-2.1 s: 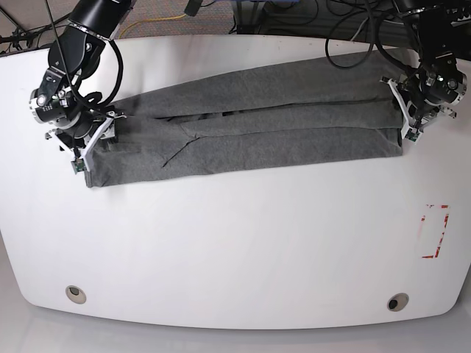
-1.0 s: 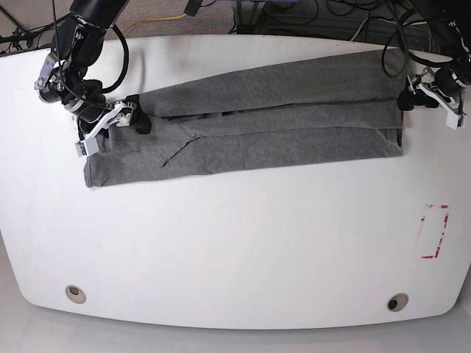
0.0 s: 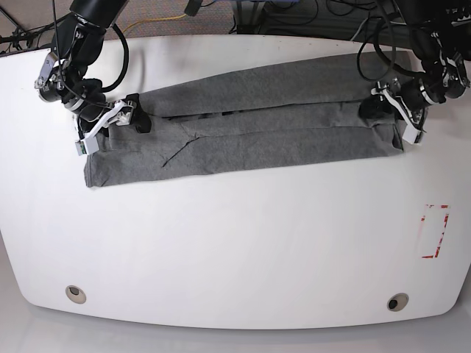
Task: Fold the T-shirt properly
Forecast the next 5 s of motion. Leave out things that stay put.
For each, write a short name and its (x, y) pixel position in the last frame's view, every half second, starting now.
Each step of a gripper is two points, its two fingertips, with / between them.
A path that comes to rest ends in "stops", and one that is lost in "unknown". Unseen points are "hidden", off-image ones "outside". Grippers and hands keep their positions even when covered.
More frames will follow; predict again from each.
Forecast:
grey T-shirt: (261, 122) (263, 121) (267, 125) (232, 134) (223, 134) (215, 134) stops
robot's left gripper: (379, 118)/(365, 115) (377, 115)/(376, 115) (381, 125)/(379, 125) (320, 148)/(318, 147) (270, 159)/(269, 158) (254, 172)/(241, 160) (268, 186)/(249, 168) (314, 142)/(297, 128) (301, 132)/(300, 131) (251, 133)/(250, 131) (198, 112)/(196, 107)
robot's right gripper: (145, 135)/(117, 136) (141, 141)/(117, 142) (136, 149)/(125, 148) (136, 149)/(124, 148) (136, 149)/(125, 148) (136, 148)/(125, 147) (137, 147)/(125, 146) (137, 148)/(126, 147) stops

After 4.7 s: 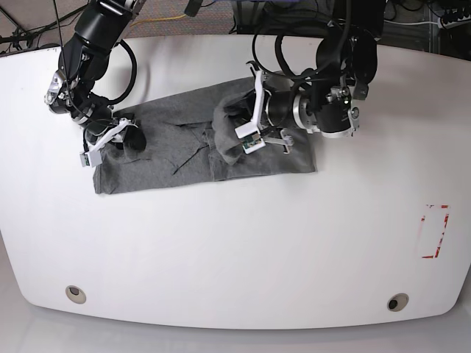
robot's left gripper: (227, 120)/(226, 118) (193, 117)/(189, 94) (226, 145)/(217, 118) (295, 123)/(283, 102) (323, 113)/(310, 94) (290, 115)/(276, 94) (279, 103)/(265, 85) (287, 103)/(273, 85) stops
robot's right gripper: (140, 148)/(129, 146) (140, 147)/(129, 146) (145, 149)/(134, 147) (151, 155)/(128, 156) (201, 152)/(175, 161) (229, 138)/(206, 147) (208, 157)/(198, 161) (200, 167)/(183, 173) (239, 175)/(220, 181) (255, 173)/(242, 178) (240, 178)/(240, 178)

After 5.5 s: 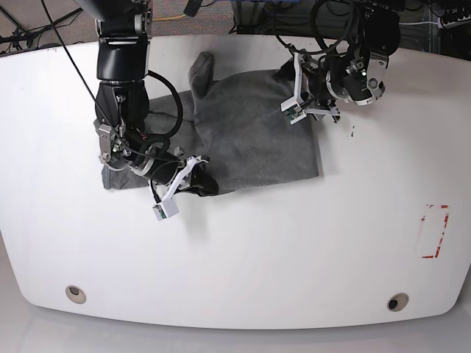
robot's left gripper: (290, 104)/(277, 84) (291, 106)/(278, 87) (296, 129)/(281, 110) (296, 149)/(286, 142) (286, 122)/(281, 119) (284, 114)/(280, 110) (287, 116)/(283, 112) (289, 116)/(285, 112) (294, 119)/(290, 115) (290, 148)/(285, 144) (306, 163)/(288, 153)
robot's right gripper: (213, 196)/(213, 196) (200, 190)/(189, 194) (203, 134)/(182, 150) (195, 85)/(175, 101) (213, 66)/(191, 83) (208, 77)/(206, 79) (186, 102)/(184, 104) (188, 125)/(169, 144) (111, 153)/(85, 163) (81, 158)/(62, 153) (111, 163)/(97, 157)

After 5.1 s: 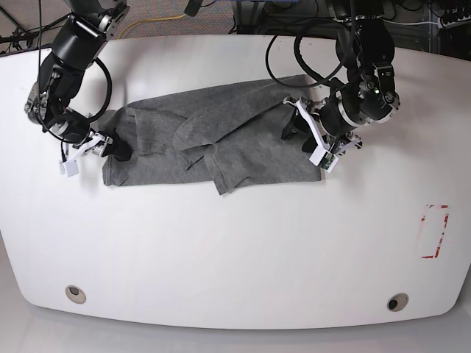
grey T-shirt: (216, 138) (216, 136) (216, 137) (227, 138) (247, 139) (256, 138) (262, 140) (263, 140) (263, 140) (264, 140) (277, 143)
robot's left gripper: (304, 158)/(287, 149) (291, 136)/(287, 134) (288, 138)/(285, 137) (286, 140)/(283, 139) (284, 139)/(281, 138) (285, 142)/(282, 141) (328, 174)/(325, 173) (366, 164)/(363, 163) (363, 154)/(360, 153) (363, 152)/(360, 151) (361, 148)/(358, 148)
robot's right gripper: (121, 163)/(107, 157) (144, 158)/(129, 155) (138, 161)/(136, 161) (161, 174)/(159, 175) (230, 166)/(227, 168) (272, 133)/(247, 166) (279, 119)/(256, 153) (282, 111)/(260, 147) (240, 140)/(212, 171) (228, 138)/(205, 161) (253, 141)/(250, 145)

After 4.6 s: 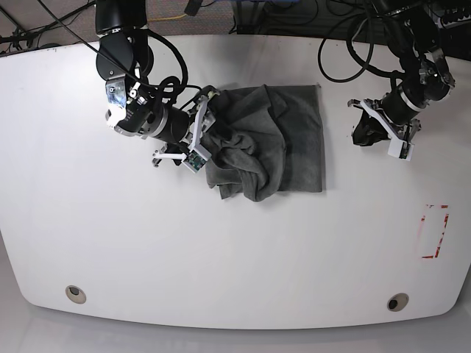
grey T-shirt: (264, 140) (280, 144) (307, 140) (315, 142) (319, 143) (319, 143) (319, 143) (319, 143) (318, 144) (317, 144) (315, 142)
robot's left gripper: (363, 151)/(360, 150) (351, 146)/(348, 145) (336, 134)/(333, 133) (391, 136)/(389, 136) (441, 131)/(439, 131) (397, 146)/(386, 141) (347, 142)/(335, 136) (346, 142)/(334, 136) (339, 136)/(336, 135) (354, 147)/(354, 147) (371, 153)/(359, 148)
robot's right gripper: (225, 141)/(212, 155) (268, 136)/(265, 140) (307, 120)/(304, 125) (339, 118)/(331, 136) (373, 84)/(366, 113) (315, 132)/(300, 158) (285, 133)/(269, 154) (286, 141)/(271, 156) (280, 146)/(272, 153) (279, 144)/(271, 151) (279, 139)/(269, 148)

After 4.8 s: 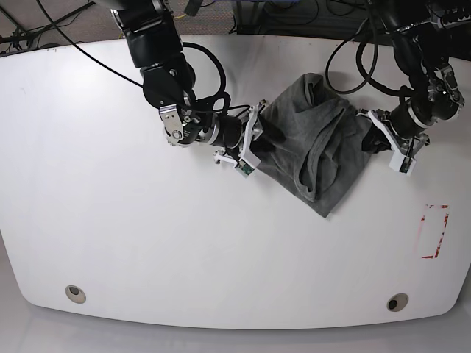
grey T-shirt: (315, 143) (315, 140) (315, 140) (315, 140) (316, 140) (321, 140) (326, 142) (322, 153) (316, 171) (314, 175) (313, 175)
robot's left gripper: (368, 158)/(367, 158) (366, 141)/(348, 132) (337, 124)/(321, 115) (317, 119)/(304, 107) (314, 113)/(313, 111) (333, 120)/(332, 119) (339, 129)/(337, 128) (366, 159)/(364, 158) (382, 195)/(380, 195) (402, 223)/(382, 216) (393, 189)/(371, 176)
robot's right gripper: (279, 141)/(271, 149) (285, 136)/(271, 151) (285, 136)/(271, 151) (286, 135)/(271, 150) (287, 136)/(272, 152) (286, 151)/(276, 163) (278, 149)/(266, 160) (277, 149)/(264, 158) (276, 144)/(264, 154) (276, 144)/(265, 154) (277, 154)/(264, 168)

